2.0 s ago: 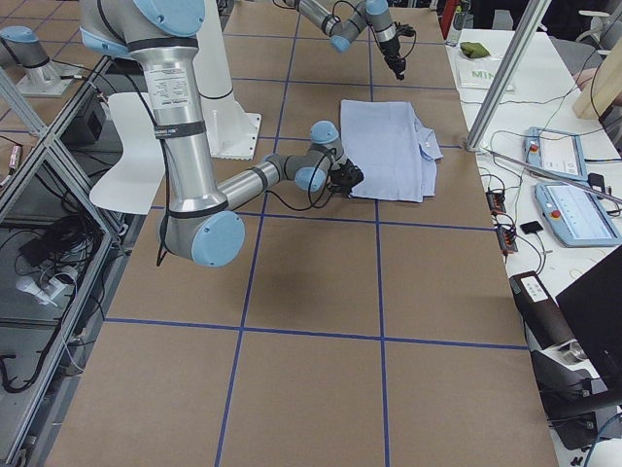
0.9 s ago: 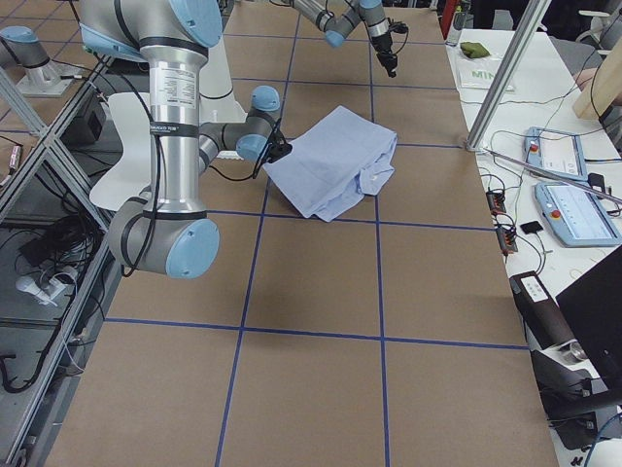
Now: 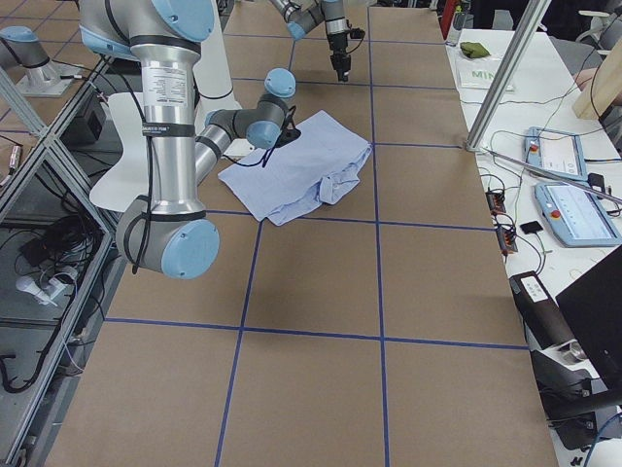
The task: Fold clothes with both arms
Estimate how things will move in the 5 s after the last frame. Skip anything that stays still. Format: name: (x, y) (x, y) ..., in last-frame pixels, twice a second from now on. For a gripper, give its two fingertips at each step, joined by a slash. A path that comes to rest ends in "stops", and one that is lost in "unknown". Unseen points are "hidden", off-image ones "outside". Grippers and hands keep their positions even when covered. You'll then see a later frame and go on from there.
light blue shirt: (299, 167) (299, 167) (299, 167) (311, 161) (322, 154) (334, 147) (346, 143) (353, 141) stops
robot's left gripper: (344, 81)/(348, 82) (319, 102)/(324, 103) (319, 114)/(324, 117) (323, 117)/(326, 119) (336, 110)/(337, 110) (374, 102)/(374, 102) (409, 104)/(412, 106) (394, 92)/(398, 94) (386, 85)/(390, 87) stops
robot's right gripper: (273, 135)/(257, 143) (319, 126)/(297, 138) (333, 129)/(313, 144) (335, 131)/(315, 146) (335, 130)/(315, 145) (337, 131)/(317, 146) (340, 128)/(321, 143) (323, 130)/(307, 146) (306, 142)/(292, 157) (302, 153)/(296, 160) (300, 157)/(300, 157)

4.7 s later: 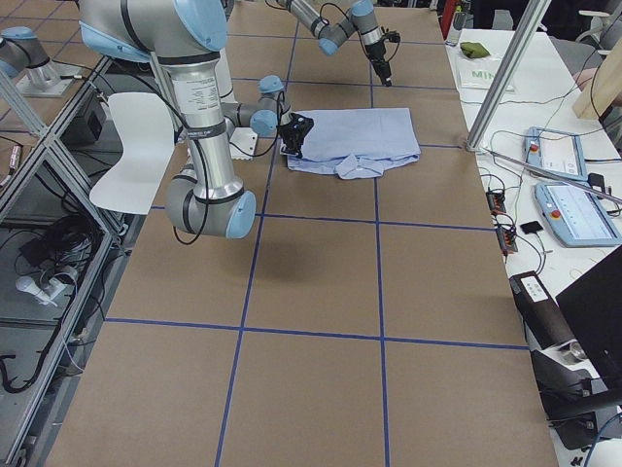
robot's left gripper: (385, 85)/(389, 87) (385, 85)/(390, 87) (385, 85)/(390, 87) (385, 85)/(390, 87) (385, 86)/(389, 87) (385, 86)/(389, 87) (385, 85)/(389, 87) (385, 85)/(389, 87) (385, 85)/(390, 87) (382, 81)/(386, 83) (342, 81)/(347, 81)
robot's right gripper: (301, 157)/(300, 159) (301, 157)/(301, 157) (305, 159)/(302, 163) (302, 148)/(292, 162) (299, 146)/(284, 160) (300, 152)/(285, 165) (299, 155)/(286, 167) (298, 158)/(286, 168) (294, 163)/(291, 165) (293, 159)/(292, 159) (286, 153)/(285, 154)

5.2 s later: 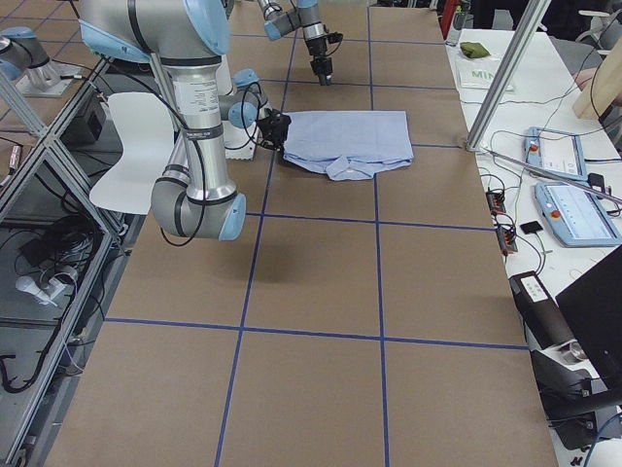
robot's left gripper: (323, 87)/(328, 87) (292, 102)/(298, 102) (281, 110)/(286, 112) (282, 111)/(288, 113) (279, 112)/(285, 114) (275, 113)/(281, 115) (277, 114)/(278, 115) (278, 113)/(278, 113) (280, 102)/(280, 102) (298, 84)/(298, 84) (332, 68)/(332, 68)
robot's right gripper: (284, 153)/(283, 154) (281, 153)/(281, 154) (281, 153)/(281, 153) (281, 153)/(280, 153) (281, 153)/(280, 153) (281, 152)/(280, 153) (281, 152)/(280, 153) (281, 152)/(280, 153) (281, 139)/(281, 139) (293, 125)/(292, 125) (321, 123)/(320, 124)

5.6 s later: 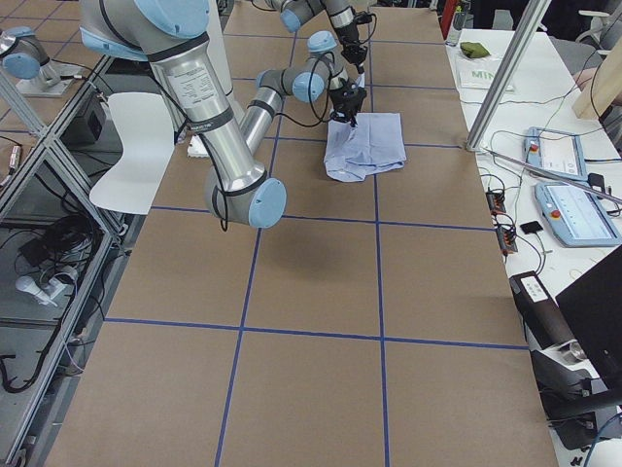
robot's left gripper: (362, 73)/(362, 73) (380, 86)/(380, 86) (396, 96)/(400, 97) (403, 85)/(415, 87) (401, 69)/(408, 73) (397, 34)/(395, 42) (386, 3)/(380, 11) outside stops
robot's right gripper: (354, 126)/(353, 127) (376, 137)/(375, 138) (396, 151)/(394, 153) (426, 145)/(413, 160) (433, 163)/(423, 182) (433, 204)/(430, 227) (417, 236)/(420, 265) (387, 254)/(390, 284) (383, 255)/(385, 285) (383, 251)/(385, 281) (376, 251)/(378, 282)

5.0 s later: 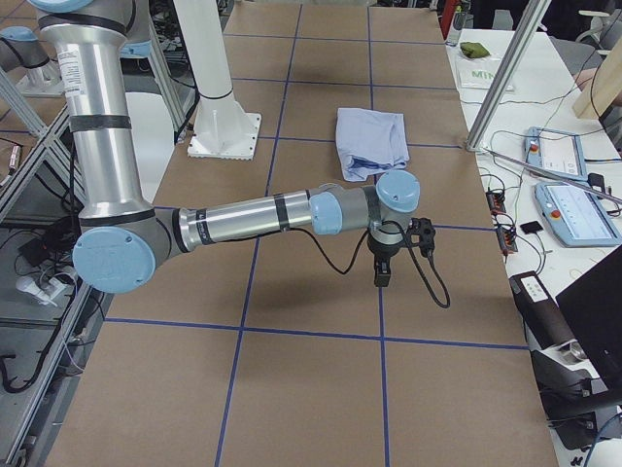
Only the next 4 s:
robot's right gripper: (376, 252)/(378, 282) (364, 255)/(365, 284) (355, 268)/(355, 297) (362, 271)/(363, 301) (356, 279)/(354, 310) stops

